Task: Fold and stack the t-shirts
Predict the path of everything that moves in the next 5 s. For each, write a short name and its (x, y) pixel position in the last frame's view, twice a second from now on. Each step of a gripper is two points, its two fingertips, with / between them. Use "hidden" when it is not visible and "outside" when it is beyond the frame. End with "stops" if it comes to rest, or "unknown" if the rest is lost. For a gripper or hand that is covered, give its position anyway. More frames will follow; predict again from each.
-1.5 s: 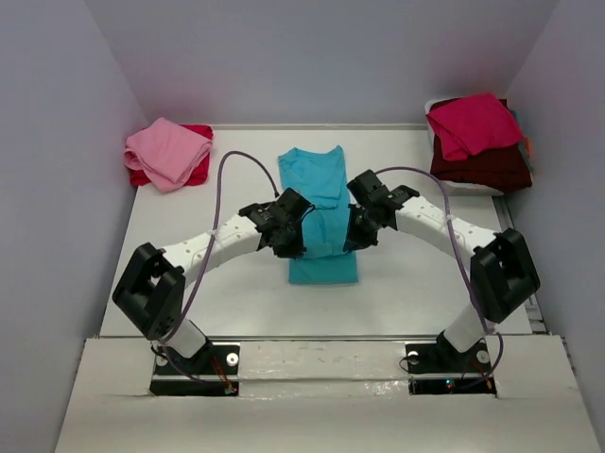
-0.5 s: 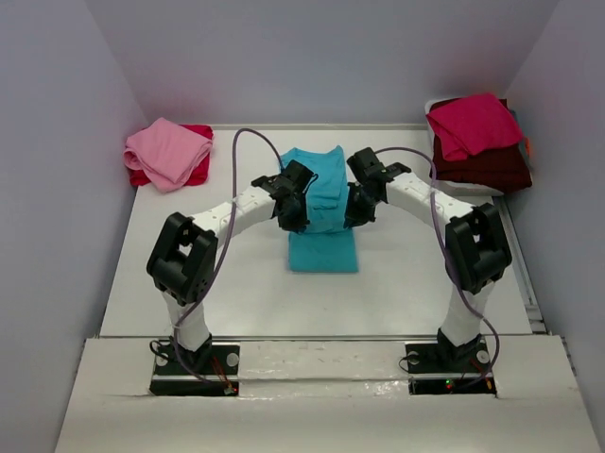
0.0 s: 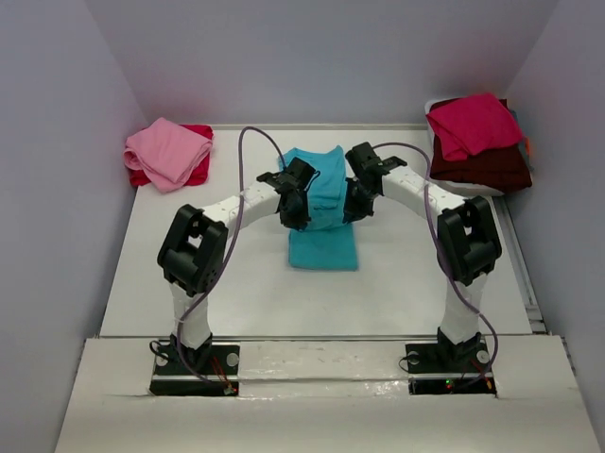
left gripper: (298, 230)/(302, 229) (297, 229)/(301, 228) (295, 227)/(300, 226) (287, 225)/(306, 222) (282, 214)/(312, 210) (277, 214)/(308, 210) (274, 220)/(305, 215) (273, 228)/(304, 226) (274, 233)/(303, 232) (279, 217)/(309, 215) (277, 212)/(305, 211)
right gripper: (343, 222)/(347, 223) (342, 218)/(346, 219) (342, 215)/(345, 216) (338, 211)/(352, 214) (337, 210)/(358, 214) (340, 210)/(359, 216) (347, 217)/(351, 218) (342, 217)/(346, 218) (340, 219)/(344, 220) (338, 215)/(341, 216) (334, 206)/(338, 207)

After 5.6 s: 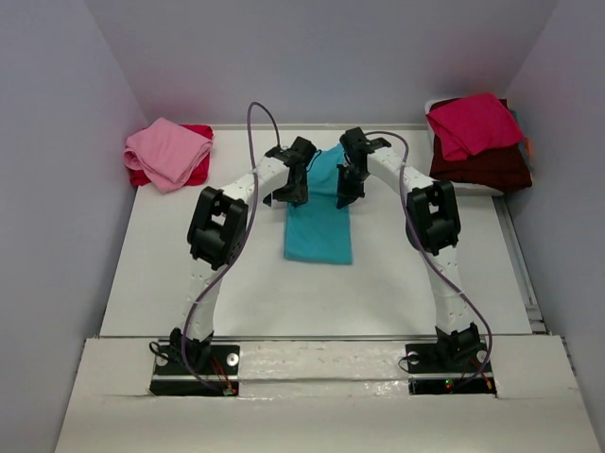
left gripper: (269, 206)/(298, 205) (265, 207)/(293, 205) (263, 207)/(292, 205) (263, 198)/(295, 194) (264, 211)/(295, 205) (269, 245)/(298, 236) (271, 247)/(298, 238) (275, 254)/(301, 244) (278, 256)/(302, 245) (282, 258)/(303, 245) (284, 261)/(304, 249)
right gripper: (337, 208)/(341, 208) (337, 208)/(340, 208) (337, 208)/(340, 208) (342, 202)/(348, 203) (350, 215)/(360, 218) (351, 245)/(367, 252) (346, 250)/(363, 259) (342, 253)/(357, 264) (338, 255)/(351, 265) (335, 257)/(344, 266) (338, 259)/(343, 265)

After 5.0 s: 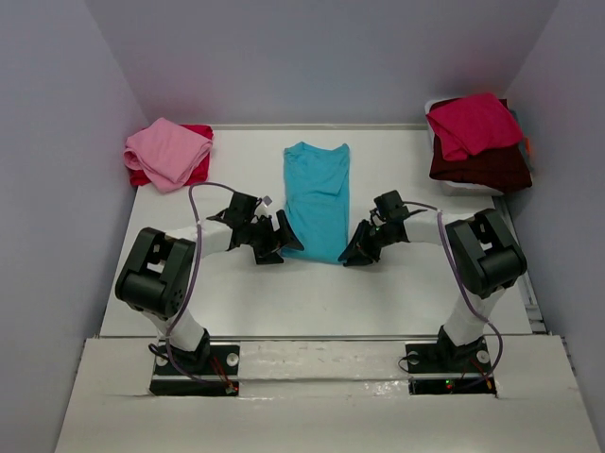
left gripper: (284, 261)/(304, 249) (285, 261)/(305, 249) (292, 260)/(305, 251) (290, 260)/(304, 252) (285, 259)/(302, 249) (264, 254)/(285, 246) (270, 229)/(292, 222) (292, 240)/(313, 235) (297, 257)/(317, 253) (299, 260)/(319, 255) (292, 262)/(313, 258)
right gripper: (338, 260)/(343, 265) (342, 258)/(345, 260) (342, 254)/(345, 257) (343, 255)/(346, 258) (344, 254)/(348, 257) (341, 244)/(350, 250) (341, 244)/(345, 247) (338, 249)/(342, 251) stops

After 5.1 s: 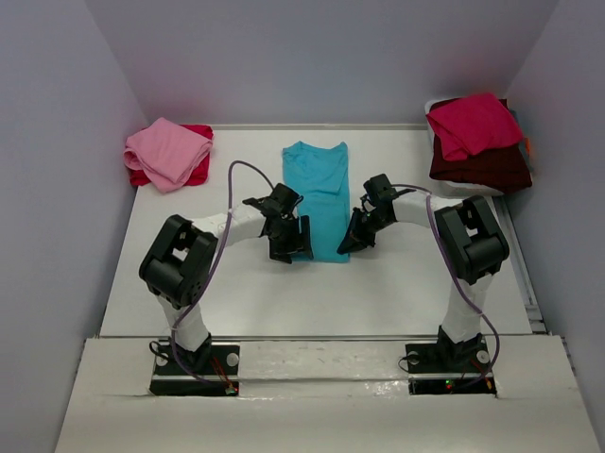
left gripper: (291, 262)/(312, 259) (281, 262)/(303, 258) (267, 258)/(293, 252) (272, 254)/(296, 247) (283, 255)/(302, 245) (288, 260)/(304, 251) (289, 264)/(305, 254) (289, 267)/(306, 256) (283, 258)/(301, 249) (286, 257)/(303, 246) (289, 257)/(306, 248)
right gripper: (337, 251)/(341, 253) (338, 250)/(343, 252) (340, 244)/(350, 250) (341, 249)/(354, 258) (341, 256)/(359, 267) (337, 257)/(351, 267) (338, 257)/(351, 267) (339, 257)/(352, 266) (341, 256)/(353, 265) stops

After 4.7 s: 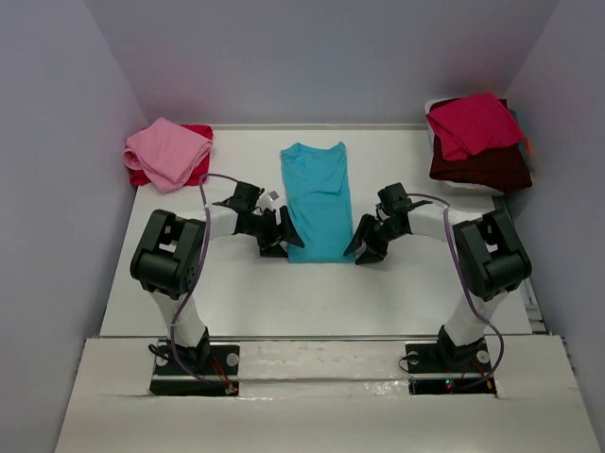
turquoise t-shirt: (318, 203) (318, 203) (317, 204) (316, 210) (315, 231) (317, 238) (319, 229) (316, 218) (312, 207) (308, 196) (302, 188)
left gripper: (287, 256)/(304, 246) (290, 258)/(307, 249) (294, 261)/(301, 257) (296, 268)/(300, 266) (296, 294)/(299, 292) (294, 296)/(298, 294) (300, 266)/(304, 264) (292, 224)/(296, 222) (286, 195)/(290, 193) (282, 180)/(286, 178) (268, 173)/(282, 167)
right gripper: (343, 254)/(355, 263) (344, 252)/(355, 260) (346, 254)/(352, 258) (352, 259)/(355, 261) (360, 270)/(362, 272) (366, 276)/(369, 278) (363, 247)/(366, 249) (353, 212)/(355, 214) (344, 186)/(347, 188) (338, 170)/(340, 171) (324, 155)/(342, 164)

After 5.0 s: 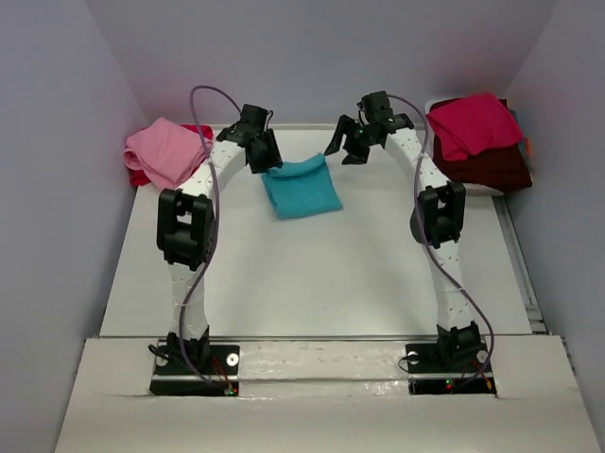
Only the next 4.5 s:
left gripper: (268, 173)/(282, 167) (268, 178)/(293, 170) (273, 183)/(303, 174) (279, 186)/(308, 179) (270, 179)/(299, 171) (267, 176)/(295, 169) (271, 183)/(299, 175) (277, 190)/(306, 183) (282, 217)/(310, 210) (287, 215)/(315, 208)
right gripper: (324, 154)/(342, 163) (330, 172)/(346, 180) (334, 185)/(344, 190) (332, 193)/(335, 195) (329, 202)/(332, 204) (324, 202)/(331, 206) (323, 200)/(332, 206) stops

